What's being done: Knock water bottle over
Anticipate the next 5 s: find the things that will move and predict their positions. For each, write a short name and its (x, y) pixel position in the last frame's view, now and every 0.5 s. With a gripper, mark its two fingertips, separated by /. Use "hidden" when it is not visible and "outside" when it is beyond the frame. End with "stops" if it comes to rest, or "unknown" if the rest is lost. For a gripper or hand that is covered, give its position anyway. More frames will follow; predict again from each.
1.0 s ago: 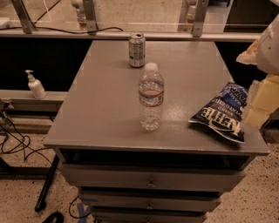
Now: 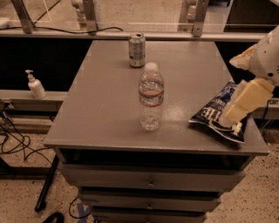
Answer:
clear plastic water bottle: (151, 98) (151, 98) (151, 98) (151, 98) (151, 98) (151, 94) (152, 81) (139, 83) (133, 88) stops
robot gripper: (223, 123)/(231, 62) (190, 112)/(205, 63) (164, 111)/(183, 69) (143, 116)/(166, 74) (133, 115)/(157, 73) (130, 111)/(153, 70) (138, 104)/(159, 68) (145, 101)/(167, 66) (150, 101)/(172, 66) (159, 101)/(180, 66) (173, 97)/(192, 61)

